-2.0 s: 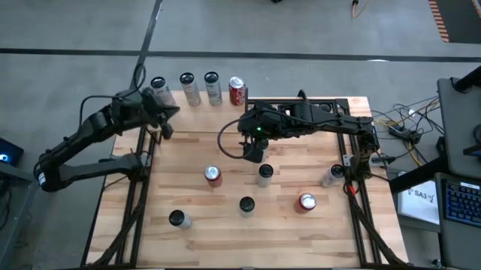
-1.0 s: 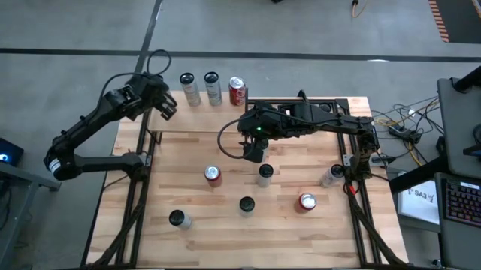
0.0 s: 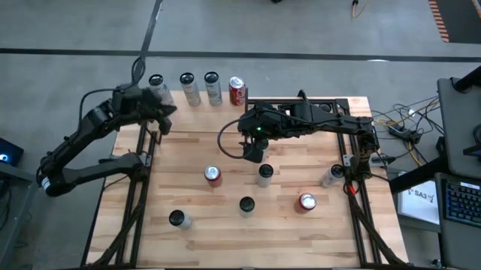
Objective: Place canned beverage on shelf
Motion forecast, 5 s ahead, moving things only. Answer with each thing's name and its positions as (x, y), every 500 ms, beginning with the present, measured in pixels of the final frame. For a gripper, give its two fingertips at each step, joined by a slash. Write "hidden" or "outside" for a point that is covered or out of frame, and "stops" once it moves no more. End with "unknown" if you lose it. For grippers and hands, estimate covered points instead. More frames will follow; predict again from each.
robot's left gripper: (176, 108)/(176, 108) (162, 104)/(162, 104) (164, 99)/(164, 99) (165, 95)/(165, 95) (165, 94)/(165, 94) (170, 97)/(170, 97) (183, 115)/(183, 115) (193, 134)/(193, 134) (192, 132)/(192, 132) (187, 126)/(187, 126) (188, 125)/(188, 125)
robot's right gripper: (240, 143)/(245, 125) (239, 148)/(244, 130) (238, 151)/(243, 134) (238, 151)/(243, 134) (238, 151)/(243, 134) (239, 153)/(243, 135) (240, 157)/(247, 141) (253, 166)/(264, 153) (267, 184)/(279, 171) (282, 213)/(292, 197) (298, 216)/(308, 201)

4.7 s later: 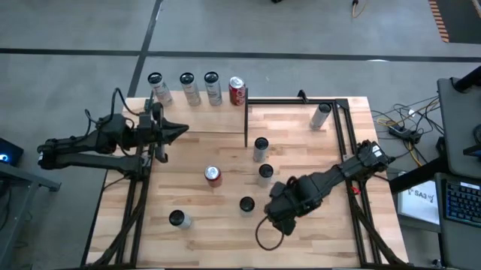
red soda can: hidden hidden hidden hidden hidden hidden (263, 155) (251, 151) (245, 152) (241, 150) (238, 147)
robot's left gripper: (189, 127)/(189, 127) (188, 125)/(188, 125) (188, 125)/(188, 125) (188, 125)/(188, 125) (190, 126)/(190, 126) (201, 130)/(201, 130) (215, 136)/(215, 136) (227, 140)/(226, 153) (236, 143)/(234, 164) (247, 147)/(245, 168) (247, 145)/(247, 162)
robot's right gripper: (288, 217)/(298, 202) (304, 211)/(316, 197) (306, 209)/(318, 197) (302, 209)/(314, 198) (301, 207)/(310, 196) (297, 181)/(307, 169) (270, 166)/(276, 148) (257, 160)/(261, 143) (253, 161)/(255, 144) stops

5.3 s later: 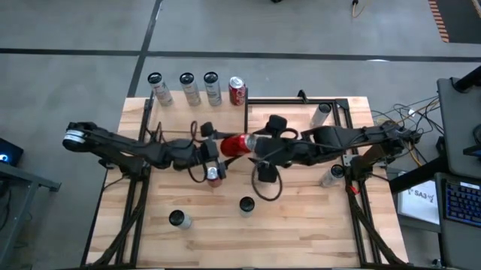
red soda can: (236, 145) (224, 141) (216, 138) (219, 137) (223, 138) (225, 136) (229, 122) (231, 110) (229, 114) stops
robot's left gripper: (237, 134)/(243, 150) (220, 129)/(228, 146) (216, 130)/(224, 145) (220, 129)/(228, 145) (222, 130)/(231, 146) (221, 128)/(231, 147) (212, 124)/(223, 144) (198, 120)/(208, 139) (199, 123)/(208, 140) stops
robot's right gripper: (249, 156)/(254, 133) (248, 154)/(254, 130) (225, 153)/(235, 131) (217, 148)/(227, 127) (216, 143)/(224, 125) (218, 140)/(226, 124) (223, 120)/(232, 104) (224, 110)/(230, 96) (222, 118)/(226, 103) (223, 115)/(229, 102) (226, 116)/(232, 103)

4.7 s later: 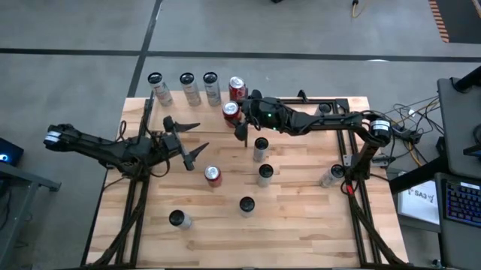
robot's left gripper: (200, 124)/(208, 141) (200, 124)/(209, 141) (200, 125)/(209, 142) (202, 129)/(209, 146) (207, 131)/(211, 146) (210, 126)/(210, 127) (203, 125)/(203, 125) stops
robot's right gripper: (225, 116)/(231, 103) (226, 116)/(233, 103) (225, 114)/(234, 100) (223, 109)/(232, 94) (226, 113)/(230, 103) (229, 119)/(229, 119) (231, 119)/(231, 119) (233, 114)/(233, 114) (237, 108)/(237, 108) stops

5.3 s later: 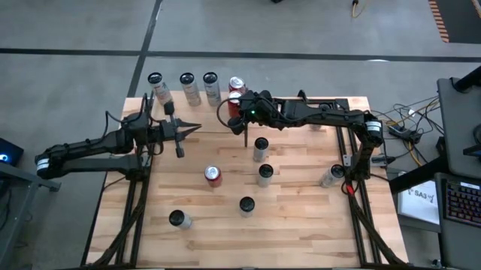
robot's left gripper: (201, 125)/(201, 125) (201, 125)/(201, 125) (201, 125)/(201, 125) (201, 125)/(201, 125) (202, 132)/(202, 132) (205, 152)/(205, 152) (204, 152)/(204, 152) stops
robot's right gripper: (238, 108)/(238, 108) (236, 110)/(236, 110) (237, 108)/(237, 108) (237, 118)/(237, 118) (250, 130)/(251, 130) (261, 155)/(261, 155) (271, 167)/(272, 167) (265, 173)/(274, 164) (263, 181)/(275, 168) (263, 179)/(275, 166) (261, 179)/(269, 169)

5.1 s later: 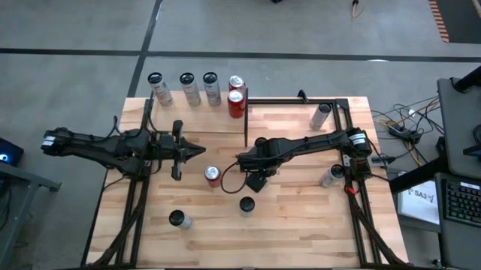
slim silver can with black top: (265, 175) hidden (229, 142) (225, 139) (220, 137) (217, 135) (217, 136) (217, 145) (206, 156) (197, 162) (196, 162)
robot's left gripper: (205, 149)/(205, 149) (212, 134)/(212, 134) (218, 142)/(218, 142) (215, 138)/(216, 142) (209, 128)/(216, 147) (212, 129)/(220, 144) (212, 128)/(218, 140) (214, 137)/(218, 150) (206, 157)/(204, 172) (202, 157)/(201, 172) (202, 157)/(201, 171)
robot's right gripper: (261, 178)/(268, 170) (260, 167)/(267, 156) (232, 148)/(236, 135) (224, 142)/(228, 130) (223, 140)/(227, 128) (222, 140)/(226, 128) (220, 144)/(226, 128) (225, 145)/(229, 124) (227, 156)/(223, 134) (212, 167)/(208, 146) (204, 173)/(198, 150)

